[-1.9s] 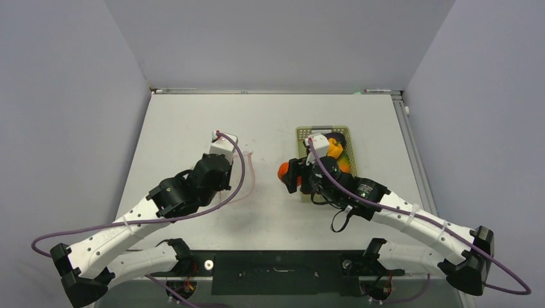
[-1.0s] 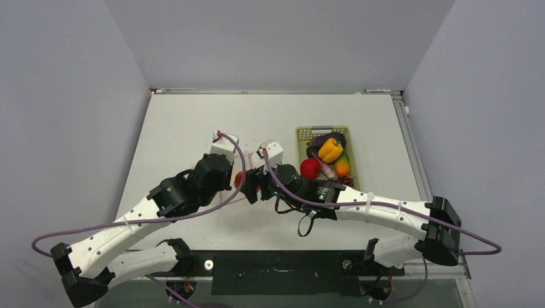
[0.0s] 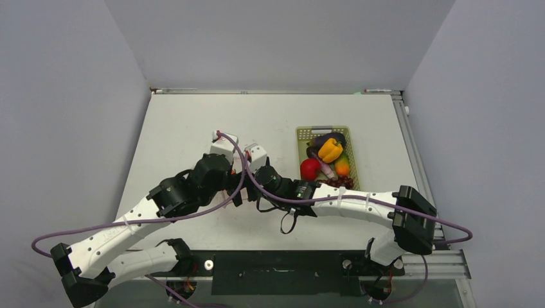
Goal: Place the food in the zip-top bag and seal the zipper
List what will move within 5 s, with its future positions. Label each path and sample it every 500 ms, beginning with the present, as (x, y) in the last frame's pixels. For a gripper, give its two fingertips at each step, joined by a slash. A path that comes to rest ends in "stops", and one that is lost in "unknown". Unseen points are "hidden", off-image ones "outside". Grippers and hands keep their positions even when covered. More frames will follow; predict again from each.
yellow bell pepper: (330, 150) (330, 150) (330, 150) (330, 150) (330, 150) (330, 150) (330, 150) (330, 150) (326, 146) (305, 144) (275, 160)
right gripper: (236, 204)/(234, 173) (251, 194)/(251, 164) (279, 174)/(281, 149) (308, 161)/(321, 141) (318, 159)/(333, 142) (323, 160)/(330, 138) (326, 161)/(325, 138) (328, 160)/(324, 139) (320, 154)/(321, 133) (302, 155)/(305, 133) (280, 178)/(277, 154)

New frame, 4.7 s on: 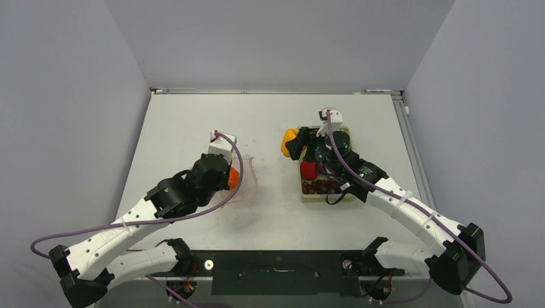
small orange pumpkin: (230, 178) (230, 178) (229, 177) (228, 176) (228, 175) (230, 175) (231, 175) (231, 175) (231, 174) (233, 170) (239, 165)
yellow bell pepper: (293, 143) (263, 172) (248, 180) (237, 183) (231, 186) (226, 188) (224, 190) (224, 190) (224, 190) (227, 188) (234, 188)
right gripper: (293, 158)/(295, 134) (272, 191)/(265, 167) (257, 199)/(250, 175) (246, 201)/(240, 177) (245, 201)/(240, 175) (248, 197)/(245, 172) (253, 196)/(252, 171) (255, 197)/(255, 176) (256, 194)/(255, 183) (255, 181)/(254, 177) (252, 167)/(252, 164)

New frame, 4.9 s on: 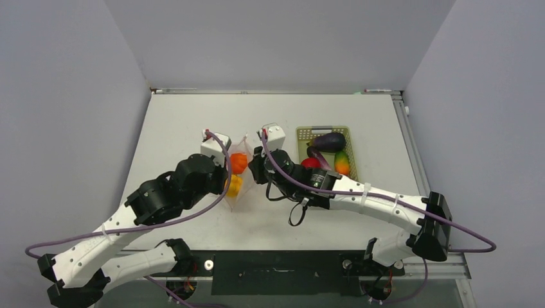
clear zip-top bag with pink zipper: (236, 172) (244, 177) (251, 185) (255, 185) (244, 168) (246, 172) (247, 171) (242, 168) (236, 172) (227, 172) (225, 173)
small orange pumpkin: (238, 163) (249, 174) (256, 182) (262, 180) (245, 166) (242, 162) (245, 163) (241, 164) (236, 167) (231, 168) (225, 171)
yellow bell pepper: (232, 185) (249, 202) (260, 209) (263, 208) (248, 193) (250, 188) (253, 188) (245, 186) (238, 189) (230, 189) (228, 188)
pale green cabbage: hidden (242, 206) (251, 214) (251, 211) (241, 196) (240, 188) (240, 187) (232, 191) (225, 196) (214, 191) (207, 188)
left gripper: (225, 179)/(227, 179) (226, 174)/(228, 174) (232, 179)/(234, 179) (235, 182)/(237, 182) (225, 163)/(226, 163) (227, 172)/(229, 172) (227, 172)/(228, 172) (220, 168)/(221, 168) (213, 169)/(215, 169) (215, 167)/(217, 167) (221, 170)/(223, 170)
right gripper: (252, 168)/(251, 165) (255, 160)/(255, 157) (261, 169)/(260, 166) (265, 172)/(264, 169) (263, 154)/(262, 150) (263, 160)/(262, 157) (265, 159)/(264, 156) (264, 154)/(263, 151) (262, 155)/(261, 152) (253, 159)/(252, 156) (253, 163)/(253, 160)

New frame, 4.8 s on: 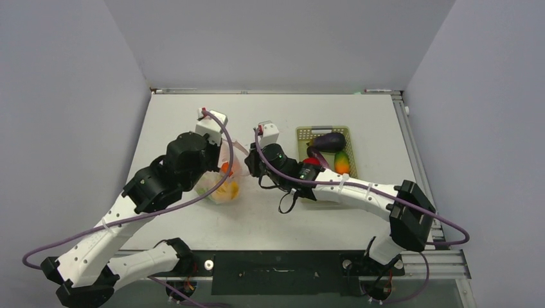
clear zip-top bag with pink zipper: (222, 173) (229, 173) stops
yellow bell pepper: (226, 191) (232, 185) stops
left gripper: (218, 166)/(220, 166) (226, 175)/(228, 175) stops
right gripper: (248, 163)/(247, 159) (262, 165)/(261, 161) (268, 171)/(266, 162) (284, 171)/(285, 148) (306, 159)/(311, 135) (311, 158)/(322, 139) (306, 161)/(324, 154) (302, 166)/(323, 165) (301, 169)/(322, 168) (302, 169)/(322, 169) (296, 168)/(312, 163)

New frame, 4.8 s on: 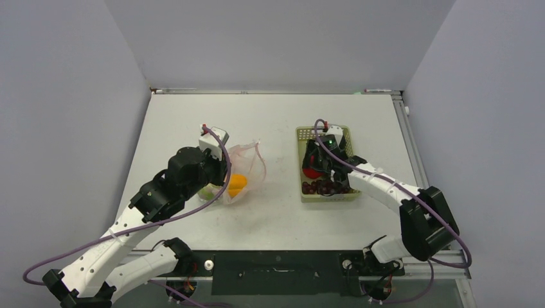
red tomato: (313, 167) (290, 163) (268, 159) (256, 160) (248, 162) (242, 163) (241, 169) (240, 175) stops
right gripper: (304, 167)/(324, 168) (287, 170)/(297, 158) (269, 173)/(271, 149) (257, 175)/(256, 149) (246, 176)/(244, 150) (237, 175)/(235, 150) (235, 171)/(233, 146) (237, 171)/(236, 145) (255, 168)/(255, 141) (287, 163)/(289, 136) (309, 162)/(325, 140)

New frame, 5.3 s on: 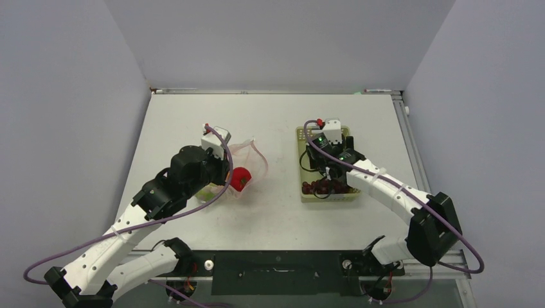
green and orange mango: hidden hidden (341, 164) hidden hidden hidden (297, 143) (273, 157) (252, 172) (244, 172) (237, 172)
right gripper: (315, 162)/(349, 145) (324, 163)/(352, 149) (330, 167)/(352, 156) (327, 162)/(347, 152) (322, 155)/(343, 143) (316, 148)/(338, 135) (298, 159)/(302, 137) (280, 171)/(278, 151) (260, 183)/(256, 164) (251, 181)/(249, 160) (241, 180)/(241, 155)

